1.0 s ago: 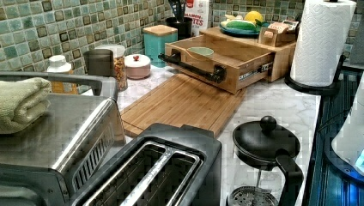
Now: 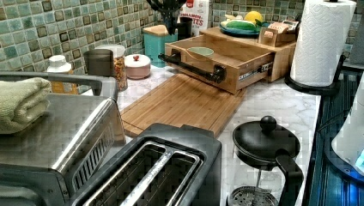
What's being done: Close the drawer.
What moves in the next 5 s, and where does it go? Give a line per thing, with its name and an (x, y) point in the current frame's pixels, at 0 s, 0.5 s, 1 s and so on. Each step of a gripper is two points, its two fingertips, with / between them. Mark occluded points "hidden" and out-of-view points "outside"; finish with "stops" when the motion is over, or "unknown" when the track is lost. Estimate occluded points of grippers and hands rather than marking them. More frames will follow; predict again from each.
wooden drawer with black handle: (217, 61) (217, 61) (217, 61) (217, 61) (217, 61) (217, 61) (219, 61) (224, 59) (232, 56) (244, 52) (247, 51)
black robot gripper: (169, 34)/(173, 35) (170, 54)/(173, 54) (171, 66)/(174, 67) (172, 72)/(175, 72) (173, 77)/(176, 78) (178, 78)/(181, 79) (184, 78)/(187, 78) (190, 74)/(194, 75) (200, 70)/(204, 71) (215, 63)/(219, 63) (221, 62)/(224, 63)

